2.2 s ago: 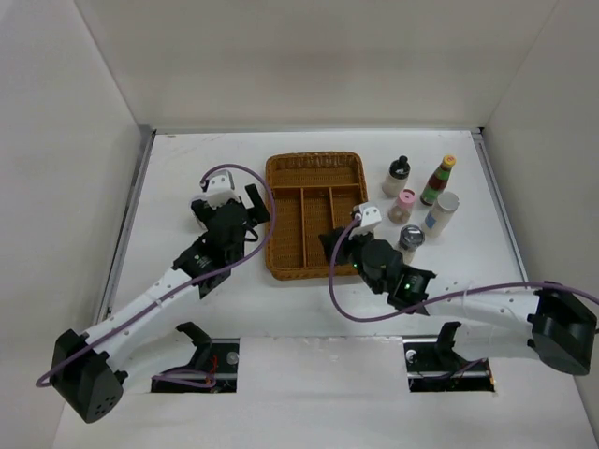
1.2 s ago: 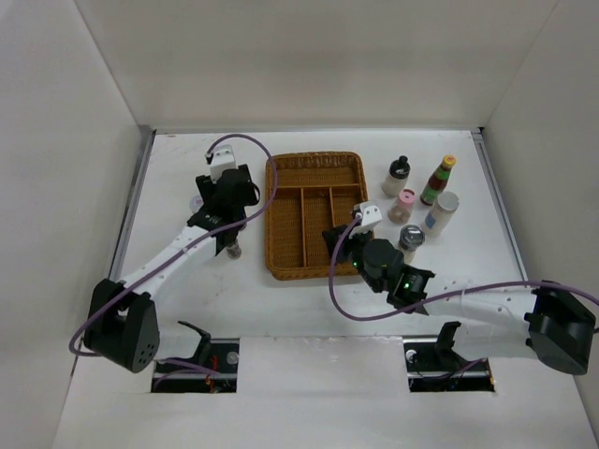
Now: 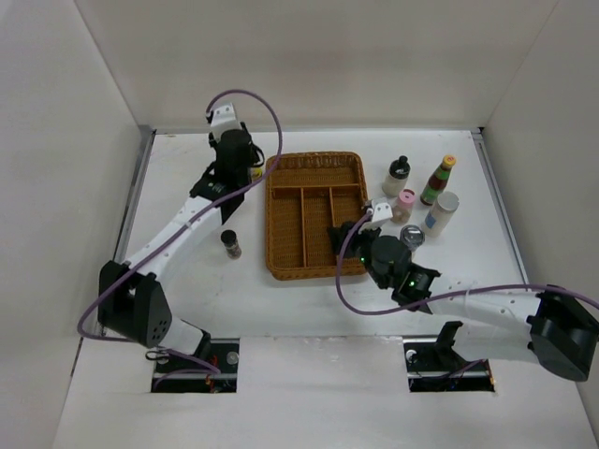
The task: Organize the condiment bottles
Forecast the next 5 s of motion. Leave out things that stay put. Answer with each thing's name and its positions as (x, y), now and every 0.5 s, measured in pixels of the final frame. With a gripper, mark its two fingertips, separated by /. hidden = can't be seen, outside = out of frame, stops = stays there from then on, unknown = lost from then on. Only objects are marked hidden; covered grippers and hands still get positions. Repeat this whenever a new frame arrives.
small yellow-label bottle: (254, 163) (291, 161) hidden hidden (290, 166) (290, 166) (290, 166) (290, 166) (290, 166) hidden (290, 166)
robot's left gripper: (237, 146)/(247, 143) (281, 142)/(291, 141) (284, 148)/(293, 147) (277, 152)/(304, 151) (235, 144)/(268, 136) (189, 209)/(217, 194) (193, 210)/(211, 200) (202, 196)/(222, 187) (271, 175)/(292, 172) (280, 187)/(301, 186) (276, 192)/(302, 190)
robot's right gripper: (328, 226)/(344, 223) (334, 224)/(350, 220) (335, 223)/(352, 219) (335, 222)/(354, 218) (335, 223)/(354, 219) (332, 225)/(355, 220) (331, 226)/(354, 221) (331, 227)/(353, 222) (336, 221)/(358, 217) stops

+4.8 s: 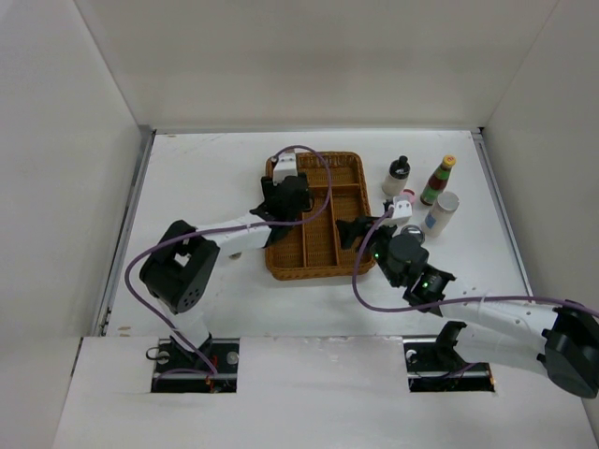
small dark spice jar: (231, 244) hidden hidden hidden hidden hidden hidden hidden (290, 227) stops
salt grinder with silver top: (408, 244) (408, 244) (408, 244) (408, 244) (408, 244) (408, 244) (408, 244) (408, 244) (407, 241) (391, 214) (326, 168)
robot's left gripper: (279, 193)/(299, 191) (262, 181)/(294, 176) (215, 228)/(238, 220) (219, 239)/(233, 234) (247, 209)/(261, 205) (282, 213)/(297, 213) (285, 219)/(299, 220) (269, 220)/(302, 222) (256, 197)/(291, 194) (218, 215)/(247, 201) (218, 217)/(245, 202)
robot's right gripper: (338, 220)/(360, 216) (339, 220)/(363, 217) (338, 221)/(361, 218) (338, 222)/(361, 219) (338, 222)/(361, 219) (355, 219)/(361, 218) (372, 220)/(401, 224) (398, 229)/(430, 239) (402, 232)/(423, 239) (387, 190)/(412, 196) (315, 144)/(337, 145)

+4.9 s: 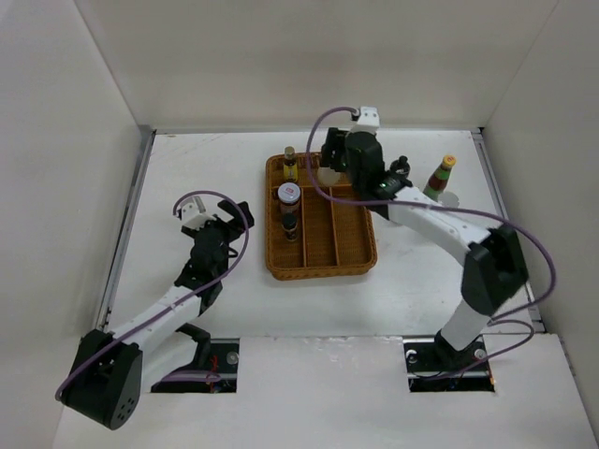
salt grinder with silver top: (328, 168) (315, 167) stops
white bottle with black cap: (396, 177) (396, 177) (396, 177) (396, 177) (396, 177) (396, 172) (394, 155) (355, 154) (344, 164) stops
robot's right gripper: (324, 147)/(347, 148) (305, 153)/(325, 153) (304, 157)/(331, 156) (392, 138)/(419, 146) (386, 164)/(412, 170) (393, 161)/(412, 166) (395, 147)/(414, 152) (341, 135)/(360, 136) (340, 156)/(358, 156) (344, 156)/(373, 157) (396, 184)/(417, 190)

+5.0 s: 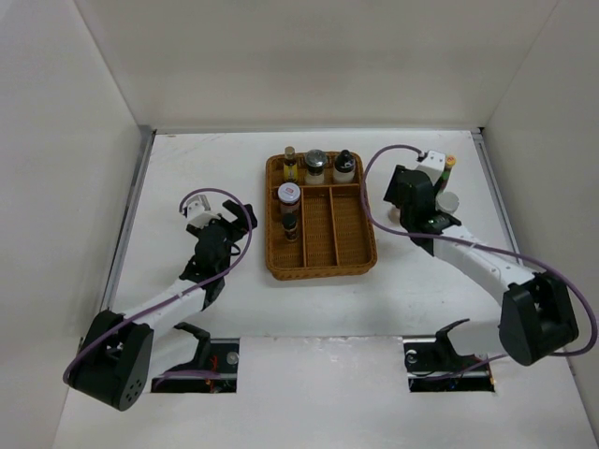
spice jar with pink cap: (402, 207) (402, 207) (402, 202) (386, 184) (336, 199) (318, 209) stops
white shaker with blue label: (440, 214) (440, 214) (440, 214) (440, 214) (440, 214) (440, 214) (440, 214) hidden (440, 214) (430, 211) (342, 207)
robot's right gripper: (396, 185)/(418, 191) (397, 194)/(420, 201) (404, 186)/(419, 191) (385, 162)/(402, 166) (314, 182)/(330, 181) (306, 195)/(330, 191) (394, 168)/(409, 172) (439, 187)/(471, 201) (430, 195)/(459, 208) (425, 195)/(446, 203) (335, 196)/(359, 193)

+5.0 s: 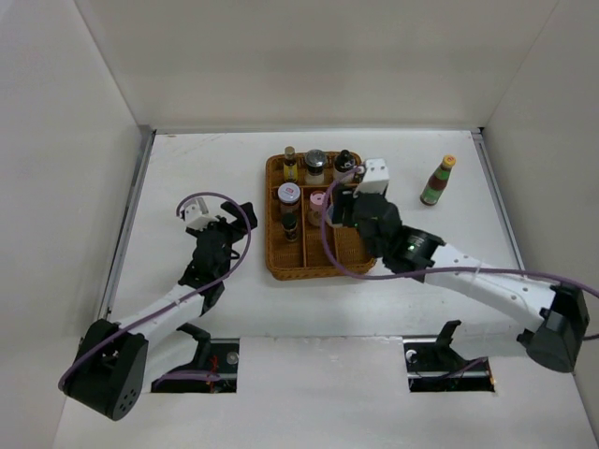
white shaker with blue label: (339, 207) (319, 230) stops
red sauce bottle with green label: (437, 181) (437, 181) (437, 181) (437, 181) (437, 181) (437, 181) (437, 181) (402, 164) (353, 191) (345, 193) (345, 193)
robot's left gripper: (223, 217)/(249, 202) (221, 217)/(247, 202) (221, 217)/(247, 203) (221, 216)/(247, 202) (223, 217)/(248, 202) (223, 217)/(249, 203) (225, 217)/(250, 204) (223, 217)/(249, 203) (216, 216)/(242, 201) (216, 217)/(241, 201) (211, 223)/(237, 205)
robot's right gripper: (335, 196)/(359, 193) (305, 223)/(327, 215) (306, 220)/(336, 211) (421, 149)/(436, 154) (436, 156)/(464, 166) (436, 157)/(457, 164) (444, 160)/(455, 164) (408, 141)/(422, 144) (350, 170)/(362, 169) (338, 168)/(354, 166) (336, 161)/(368, 159)

